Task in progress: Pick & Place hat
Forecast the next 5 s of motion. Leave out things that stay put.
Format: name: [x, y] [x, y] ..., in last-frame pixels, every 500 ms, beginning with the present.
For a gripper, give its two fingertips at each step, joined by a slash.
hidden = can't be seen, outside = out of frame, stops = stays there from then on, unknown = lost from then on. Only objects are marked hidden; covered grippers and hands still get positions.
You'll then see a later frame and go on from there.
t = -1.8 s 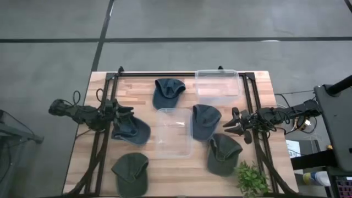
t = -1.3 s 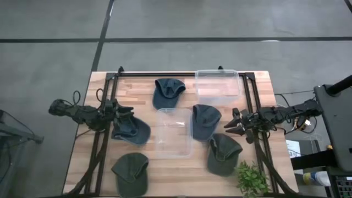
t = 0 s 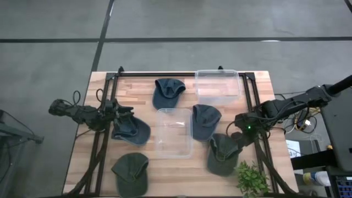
dark green cap: [223, 154] [223, 154] [223, 154] [222, 155] [219, 153] [213, 136] [207, 119] [219, 158] [262, 179] [241, 160] [219, 141]
robot's right gripper: [238, 150]/[245, 148] [234, 156]/[244, 155] [229, 157]/[239, 158] [230, 156]/[235, 157] [232, 155]/[233, 155] [236, 139]/[236, 139] [218, 123]/[219, 123] [227, 150]/[227, 149] [255, 169]/[254, 169] [216, 141]/[216, 141] [219, 121]/[219, 121]

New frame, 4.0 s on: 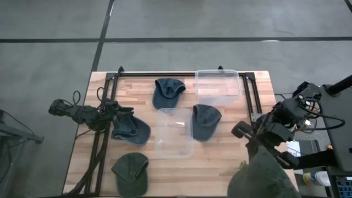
dark green cap: [262, 179] [241, 160] [219, 141] [198, 122] [176, 123] [170, 128] [172, 128] [173, 131] [173, 133] stops
robot's right gripper: [255, 169]/[254, 169] [216, 141]/[216, 141] [219, 121]/[219, 121] [212, 121]/[212, 121] [189, 122]/[190, 122] [181, 127]/[182, 128] [186, 126]/[186, 126] [186, 130]/[186, 130] [185, 131]/[186, 131] [183, 131]/[187, 131] [182, 129]/[187, 129]

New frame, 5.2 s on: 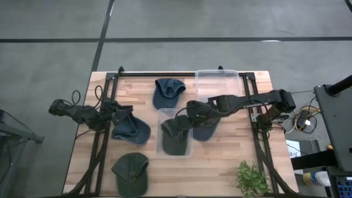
dark green cap: [131, 174] [131, 174] [131, 174] [131, 174] [131, 174] [131, 174] [131, 174] [131, 174] [134, 175] [138, 176] [139, 173]
robot's left gripper: [134, 108]/[134, 110] [132, 109]/[131, 112] [137, 117]/[138, 121] [124, 142]/[129, 145] [115, 165]/[120, 168] [116, 179]/[122, 182] [114, 182]/[119, 184] [115, 180]/[121, 182] [121, 180]/[126, 182] [128, 181]/[128, 181] [120, 179]/[120, 179]
robot's right gripper: [181, 126]/[185, 126] [189, 119]/[190, 116] [212, 116]/[213, 113] [220, 117]/[220, 115] [222, 120]/[221, 118] [221, 124]/[220, 122] [221, 125]/[220, 123] [223, 124]/[222, 122] stops

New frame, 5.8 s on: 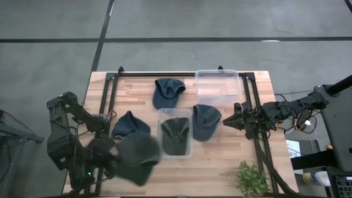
dark green cap: [136, 157] [126, 168] [115, 178] [127, 148] [153, 102] [169, 110] [176, 123] [172, 129] [174, 132] stops
robot's left gripper: [122, 159]/[122, 159] [131, 144]/[131, 144] [106, 168]/[106, 169] [133, 139]/[133, 140] [142, 114]/[142, 114] [159, 120]/[159, 120] [160, 127]/[160, 127] [161, 135]/[161, 135] [161, 136]/[163, 136] [159, 135]/[160, 135] [156, 132]/[159, 132]

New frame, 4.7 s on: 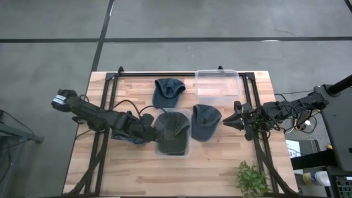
robot's left gripper: [158, 135]/[160, 135] [159, 127]/[162, 128] [160, 131]/[162, 132] [167, 133]/[170, 134] [136, 119]/[139, 120] [128, 137]/[132, 136] [131, 143]/[134, 142] [129, 146]/[132, 146] [126, 146]/[129, 145] [138, 150]/[141, 149] [134, 118]/[137, 117]

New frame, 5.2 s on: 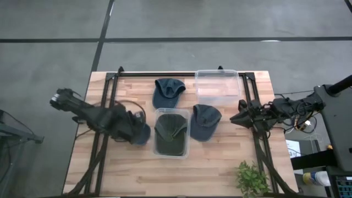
robot's left gripper: [132, 123]/[135, 122] [133, 140]/[136, 139] [124, 138]/[127, 137] [122, 125]/[125, 124] [131, 113]/[134, 112] [131, 117]/[133, 116] [134, 115]/[137, 114] [133, 116]/[136, 114] [136, 121]/[138, 119] [139, 118]/[141, 116] [140, 118]/[142, 116]
robot's right gripper: [231, 122]/[230, 120] [239, 119]/[237, 118] stops

